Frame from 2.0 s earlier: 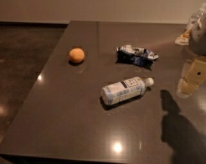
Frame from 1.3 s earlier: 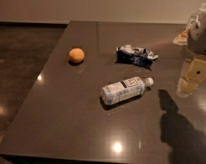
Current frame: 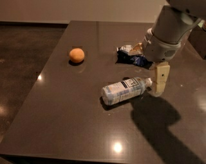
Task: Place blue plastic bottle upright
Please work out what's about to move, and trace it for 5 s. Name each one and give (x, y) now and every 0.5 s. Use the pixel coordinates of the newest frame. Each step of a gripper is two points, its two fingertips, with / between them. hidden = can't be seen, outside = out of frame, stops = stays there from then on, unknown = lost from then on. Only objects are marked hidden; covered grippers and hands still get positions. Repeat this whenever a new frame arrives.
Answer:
plastic tea bottle with blue label: (125, 91) (125, 91) (125, 91) (125, 91) (126, 88) (127, 85) (128, 82) (127, 78) (125, 73) (122, 67) (119, 61)
robot gripper: (156, 95)/(129, 54) (160, 102)/(127, 62) (160, 109)/(124, 68) (149, 112)/(119, 74) (143, 107)/(118, 75) (138, 100)/(119, 74) (134, 92)/(119, 73) (134, 90)/(117, 71) (131, 84)/(115, 66) (127, 78)/(112, 61) (124, 72)/(110, 56)

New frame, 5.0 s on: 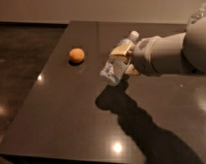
plastic tea bottle with blue label: (119, 61) (118, 59) (118, 56) (116, 54) (112, 52) (110, 55) (108, 62) (106, 68) (104, 70) (103, 71) (101, 72)
robot gripper: (124, 72)/(110, 56) (123, 70)/(109, 55) (121, 67)/(108, 54) (119, 64)/(106, 54) (117, 58)/(103, 54) (116, 61)/(100, 61) (116, 65)/(98, 70) (115, 69)/(96, 77) (114, 71)/(95, 79) (113, 72)/(93, 80) (111, 73)/(92, 81)

